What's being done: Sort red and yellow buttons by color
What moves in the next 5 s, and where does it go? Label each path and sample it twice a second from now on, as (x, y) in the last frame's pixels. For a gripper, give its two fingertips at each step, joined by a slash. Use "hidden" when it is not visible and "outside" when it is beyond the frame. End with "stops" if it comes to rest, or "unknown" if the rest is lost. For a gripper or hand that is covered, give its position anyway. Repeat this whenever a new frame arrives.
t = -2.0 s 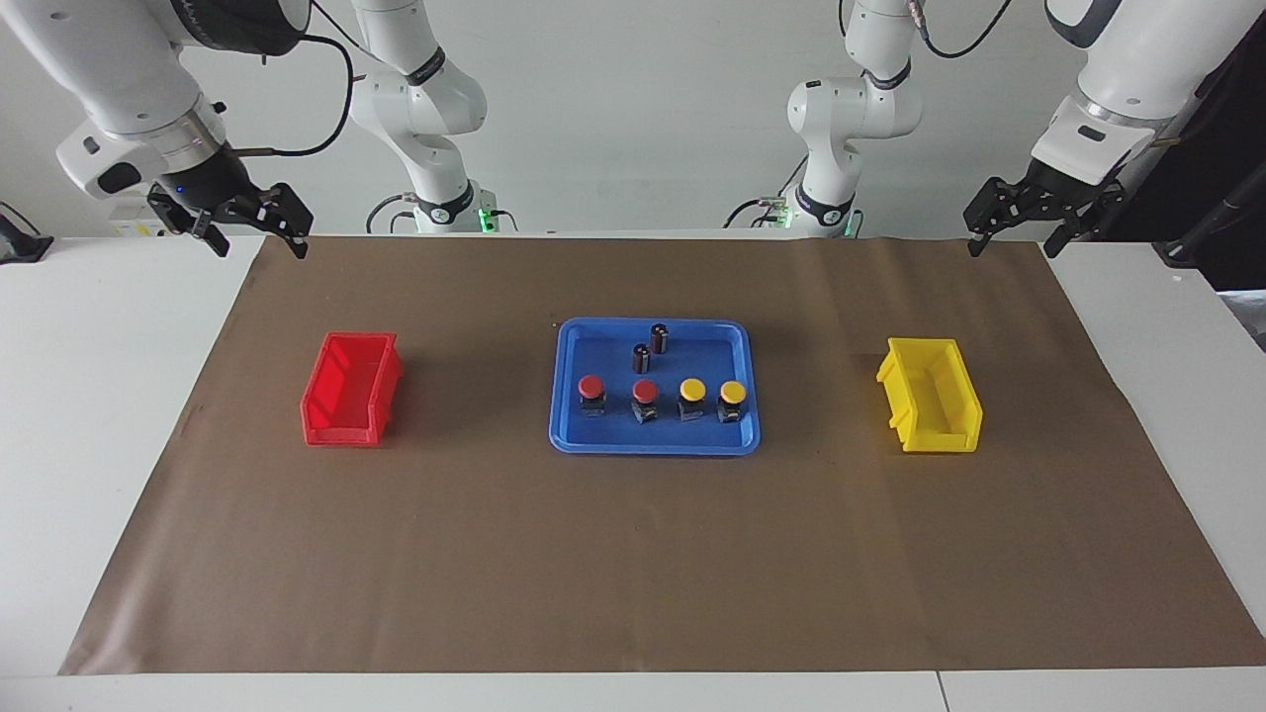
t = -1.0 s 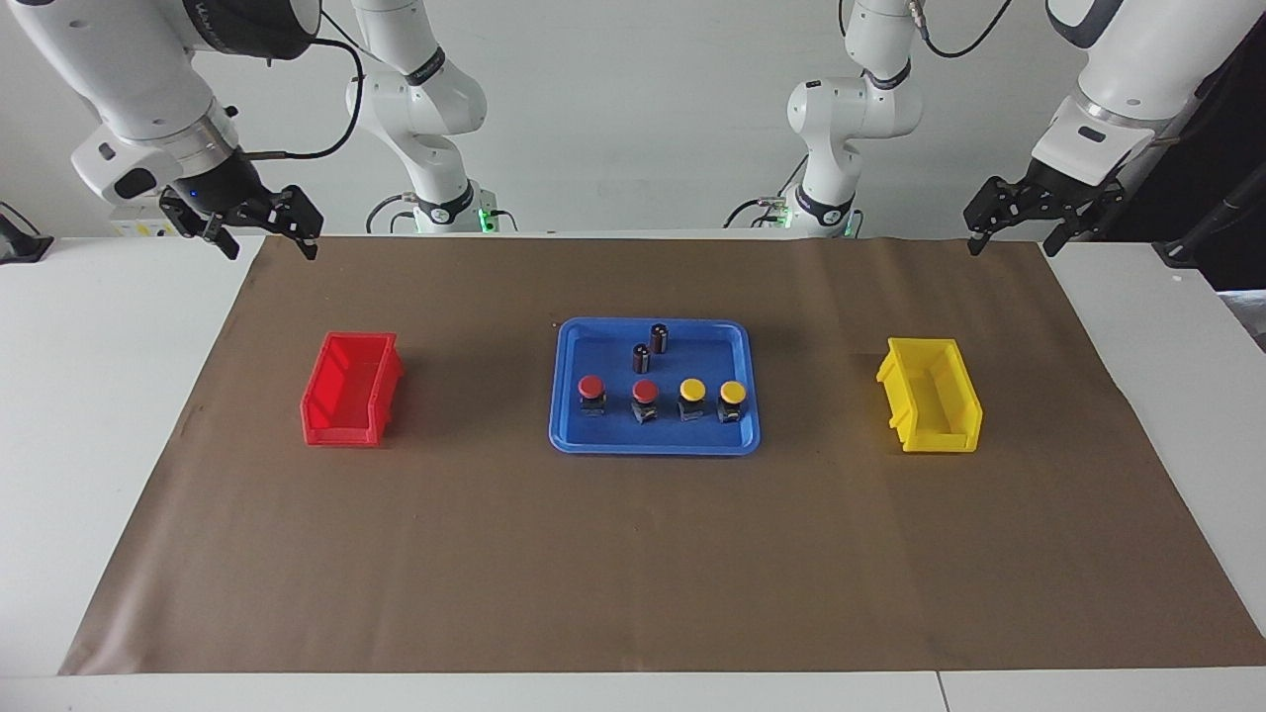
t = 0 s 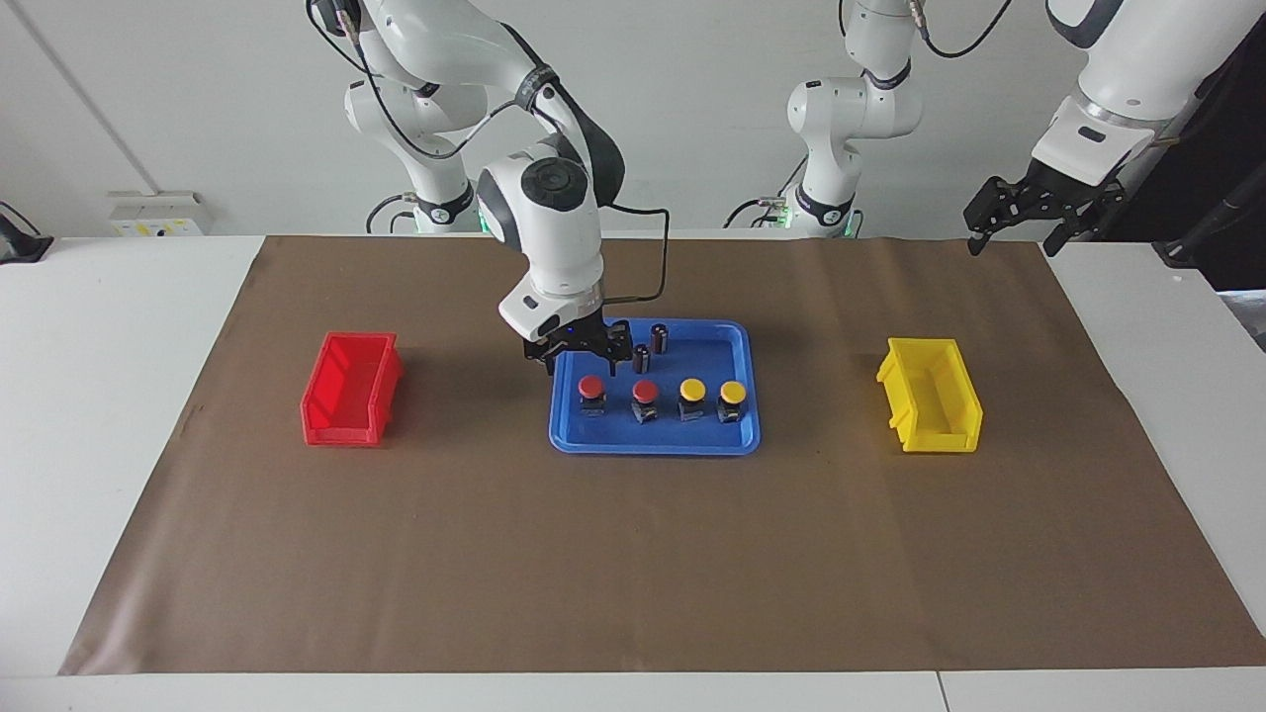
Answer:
red push button: (591, 396) (591, 396) (591, 396) (591, 396) (560, 389) (471, 370) (339, 366) (346, 368) stops
robot's left gripper: (978, 249)/(1049, 250) (978, 249)/(1049, 250) (978, 249)/(1049, 250) (978, 249)/(1049, 250) (978, 249)/(1049, 250) (978, 249)/(1049, 250) (890, 261)/(957, 266) (726, 339)/(780, 340) (716, 382)/(756, 382) (714, 390)/(754, 390) (718, 399)/(744, 398)
robot's right gripper: (553, 372)/(610, 373) (561, 381)/(612, 381) (562, 389)/(608, 388) (567, 396)/(608, 395) (580, 394)/(603, 393) (454, 371)/(482, 369) (310, 366)/(338, 362) (331, 372)/(357, 368) (339, 370)/(364, 366) (307, 362)/(363, 355) (354, 359)/(420, 353)

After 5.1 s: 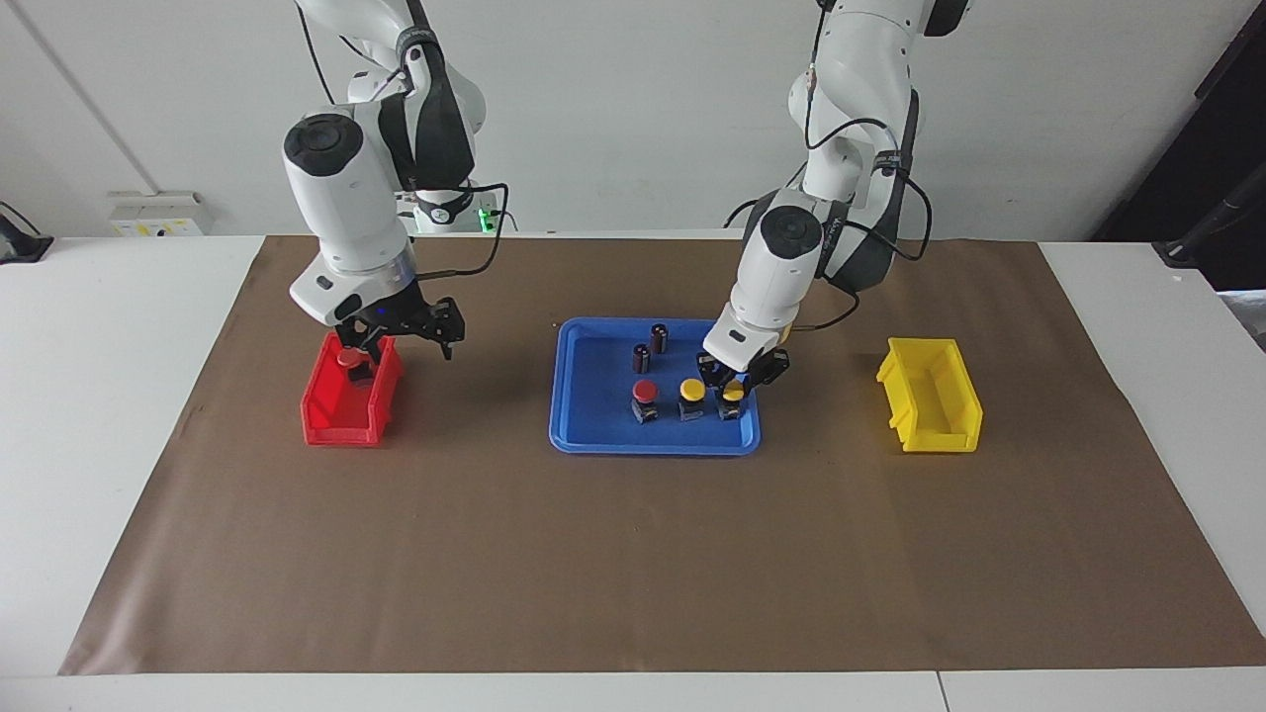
red push button: (645, 400) (645, 400) (645, 400) (645, 400) (645, 400) (571, 394) (435, 384) (341, 384) (337, 394) (349, 399) (352, 401)
yellow push button: (732, 400) (780, 359) (904, 369) (943, 372) (928, 372) stops
robot's left gripper: (719, 396)/(742, 395) (771, 354)/(797, 353) (951, 362)/(977, 365) (929, 363)/(952, 365) (916, 373)/(940, 375) (933, 353)/(974, 357) (839, 342)/(899, 339) (666, 369)/(718, 363) (667, 385)/(708, 379) (673, 394)/(708, 388) (680, 398)/(703, 394)
robot's right gripper: (382, 361)/(447, 357) (493, 359)/(555, 358) (610, 382)/(667, 386) (619, 393)/(671, 396) (623, 399)/(665, 402) (627, 402)/(650, 404) (442, 388)/(471, 388) (320, 387)/(348, 382) (319, 397)/(345, 391) (334, 402)/(360, 397) (324, 399)/(367, 391)

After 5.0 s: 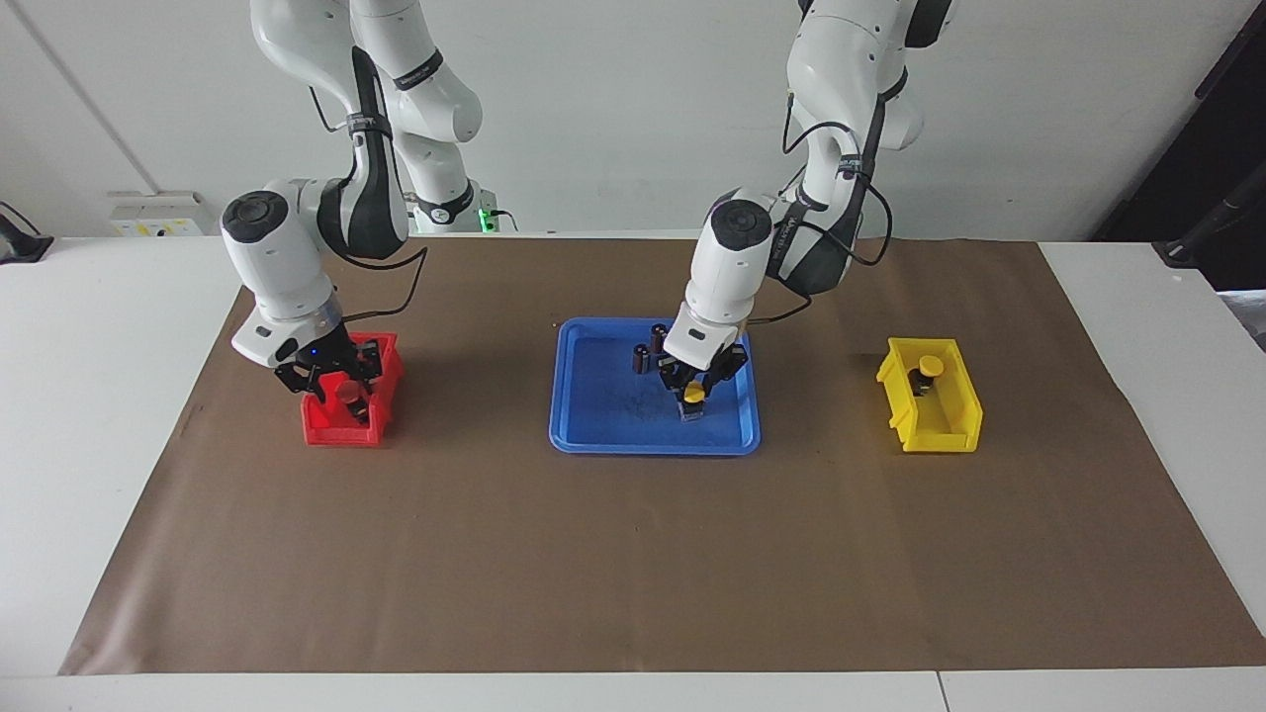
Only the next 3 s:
yellow push button: (692, 400) (850, 396) (975, 400) (954, 408) (940, 407) stops
robot's left gripper: (680, 398)/(703, 394) (838, 376)/(866, 374) (978, 398)/(1004, 399) (951, 400)/(976, 401) (930, 405)/(954, 406) (923, 403)/(963, 406) (954, 361)/(1017, 366)
robot's right gripper: (324, 399)/(367, 391) (268, 353)/(335, 343) (214, 270)/(292, 262) (205, 266)/(285, 259) (194, 259)/(274, 253) stops

